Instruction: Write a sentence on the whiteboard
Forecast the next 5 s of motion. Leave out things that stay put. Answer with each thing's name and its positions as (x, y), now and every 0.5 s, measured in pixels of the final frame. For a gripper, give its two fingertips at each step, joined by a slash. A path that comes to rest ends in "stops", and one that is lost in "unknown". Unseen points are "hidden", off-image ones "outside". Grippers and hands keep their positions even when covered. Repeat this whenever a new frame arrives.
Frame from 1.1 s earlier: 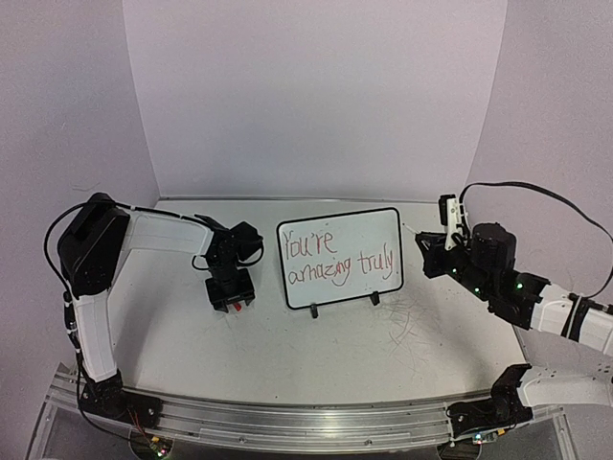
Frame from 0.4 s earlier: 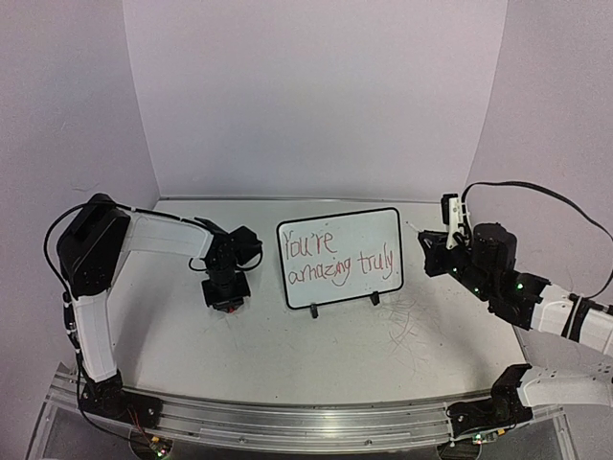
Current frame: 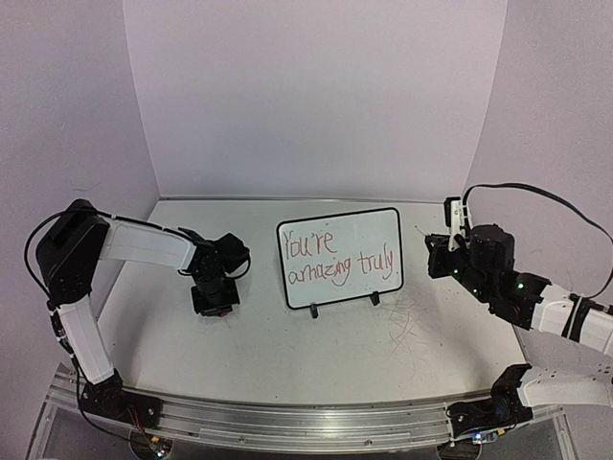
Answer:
red marker cap: (222, 311) hidden (270, 249) (281, 273) (282, 280) hidden hidden hidden hidden hidden hidden
white marker pen: (427, 237) (434, 233) (387, 241) (334, 257) (317, 269) (314, 273) (314, 273) (312, 274) (306, 279) (301, 289) (298, 303)
robot's left gripper: (220, 314)/(224, 313) (210, 260)/(214, 259) (264, 255)/(266, 258) (277, 275)/(278, 279) (276, 280)/(277, 284) (276, 280)/(277, 284) (276, 281)/(277, 285) (276, 284)/(277, 288) (277, 286)/(278, 291) (279, 293)/(279, 297) (274, 313)/(274, 318)
robot's right gripper: (428, 238)/(431, 238) (434, 234)/(436, 234) (387, 242)/(389, 241) (331, 260)/(332, 260) (318, 267)/(319, 266) (314, 277)/(315, 276) (316, 272)/(317, 271) (313, 278)/(314, 277) (304, 280)/(305, 279) (299, 291)/(301, 291) (293, 311)/(294, 310)

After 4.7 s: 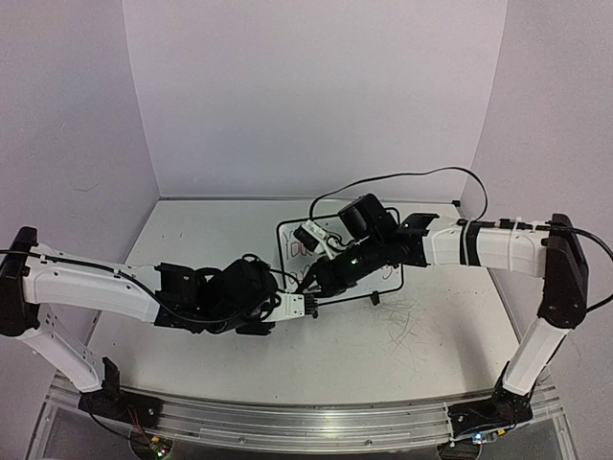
red marker cap: hidden hidden hidden hidden (274, 320) hidden hidden hidden hidden (228, 325) (229, 324)
white marker pen: (300, 293) (297, 309) (289, 309) (291, 311) (297, 313) (300, 312) (301, 308) (293, 297) (244, 269) hidden (230, 302)
robot's left gripper: (276, 298)/(276, 303) (270, 326)/(270, 331) (263, 325)/(263, 329) (285, 302)/(289, 319) (279, 289)/(286, 315) (282, 300)/(285, 323) (289, 311)/(289, 315) (280, 305)/(281, 309) (235, 285)/(238, 286) (222, 312)/(226, 312) (201, 268)/(232, 271)
robot's right gripper: (296, 297)/(297, 296) (288, 324)/(289, 322) (278, 322)/(280, 322) (280, 317)/(281, 316) (291, 322)/(292, 321) (294, 314)/(295, 313) (295, 312)/(296, 311) (304, 286)/(317, 278) (385, 191)/(423, 194) (415, 187)/(455, 194) (433, 179)/(475, 185)

